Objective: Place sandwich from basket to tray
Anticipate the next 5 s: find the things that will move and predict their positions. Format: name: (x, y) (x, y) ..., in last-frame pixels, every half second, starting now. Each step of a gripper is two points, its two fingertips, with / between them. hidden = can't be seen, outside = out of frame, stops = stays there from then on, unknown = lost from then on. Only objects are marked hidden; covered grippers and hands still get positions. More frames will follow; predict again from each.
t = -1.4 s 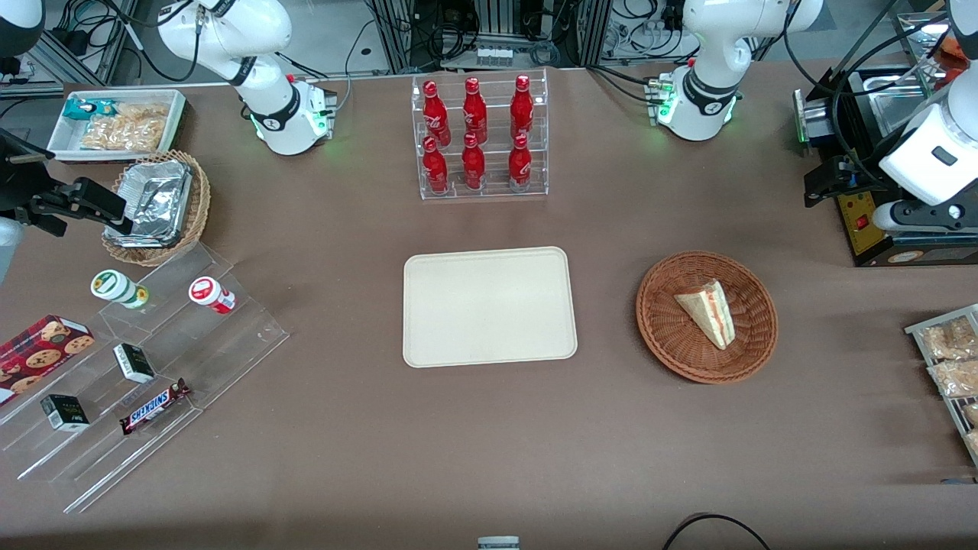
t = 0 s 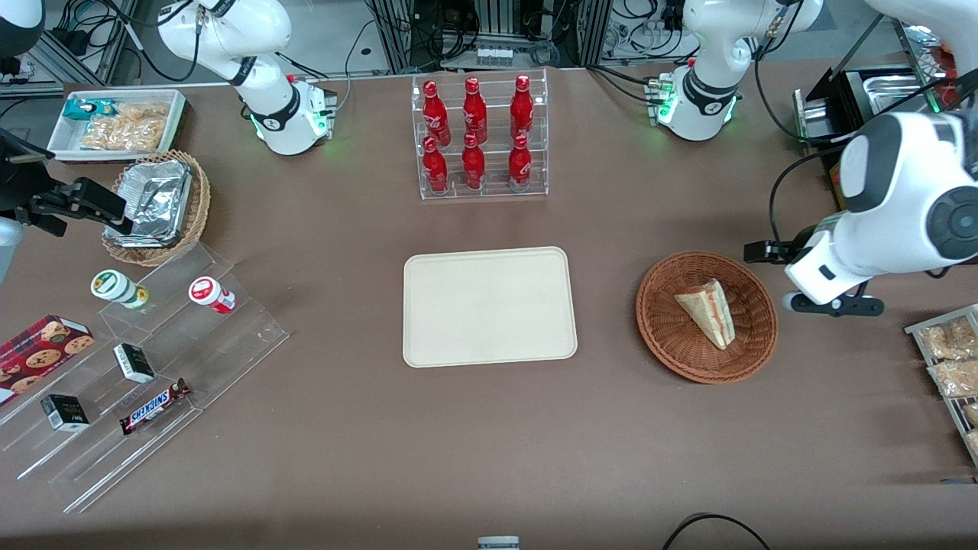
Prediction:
gripper: (750, 258)/(801, 260) (729, 276)/(777, 272) (705, 288)/(748, 277) (703, 295)/(740, 276) (696, 305)/(728, 282) (692, 311)/(723, 288) (691, 310)/(719, 288) (701, 309)/(712, 300) (684, 291)/(694, 286) (626, 283)/(636, 282) (545, 285)/(554, 285)

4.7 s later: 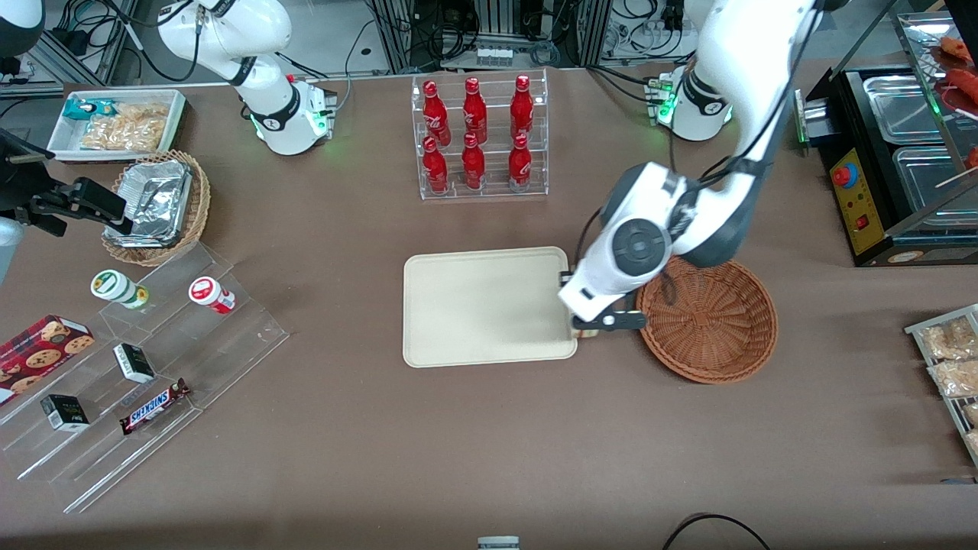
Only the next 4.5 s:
triangular wrapped sandwich: hidden (524, 309) (496, 309) (489, 311) stops
gripper: (584, 286)/(593, 286) (521, 285)/(530, 284) (491, 289)/(500, 287) (482, 296)/(495, 294) (466, 298)/(506, 292) (487, 281)/(532, 276) (566, 280)/(613, 269) (637, 275)/(686, 266) (699, 254)/(751, 248) (735, 228)/(791, 229)

